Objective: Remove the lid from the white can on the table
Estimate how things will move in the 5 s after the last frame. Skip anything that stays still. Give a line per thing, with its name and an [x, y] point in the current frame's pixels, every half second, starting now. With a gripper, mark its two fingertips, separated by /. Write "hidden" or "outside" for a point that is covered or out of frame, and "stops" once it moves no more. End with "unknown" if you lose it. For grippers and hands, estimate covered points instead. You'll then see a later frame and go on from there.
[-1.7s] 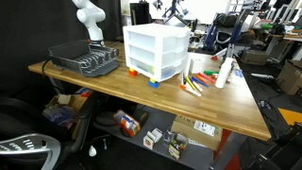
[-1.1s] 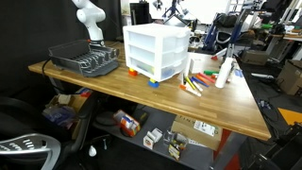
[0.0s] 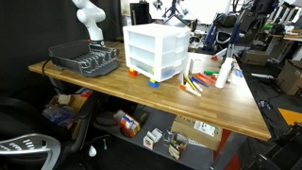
gripper: [249, 41]/[240, 42] [242, 53]/[232, 54] [236, 57]/[226, 58] [235, 58]/[227, 59] [231, 61]/[227, 62] [232, 60]/[227, 61] [231, 60]/[227, 61] [232, 60]/[227, 60] [231, 60]/[227, 61] [234, 61]/[230, 61] [235, 61]/[231, 62]

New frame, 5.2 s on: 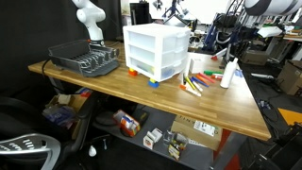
gripper: [235, 60]/[231, 61] [231, 59]/[227, 60] [233, 59]/[230, 60] [238, 57]/[235, 58] [239, 61]/[235, 62] [236, 62]/[233, 63] [237, 62]/[231, 62] [237, 62]/[231, 63] [239, 60]/[231, 61] [242, 61]/[233, 63] [239, 63]/[232, 64]

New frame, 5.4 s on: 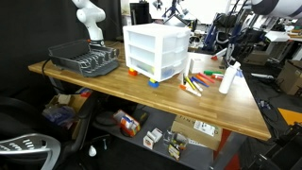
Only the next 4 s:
small white lid: [236, 64] [236, 63] [236, 62] [235, 59] [232, 56] [229, 66] [229, 80] [230, 91] [231, 102]
gripper: [238, 64]/[232, 65] [236, 64]/[233, 65] [236, 64]/[232, 65] [235, 59]/[231, 60] [232, 55]/[229, 56] [228, 66]/[225, 68] [229, 86]/[227, 88] [233, 101]/[230, 104] [232, 98]/[225, 106]

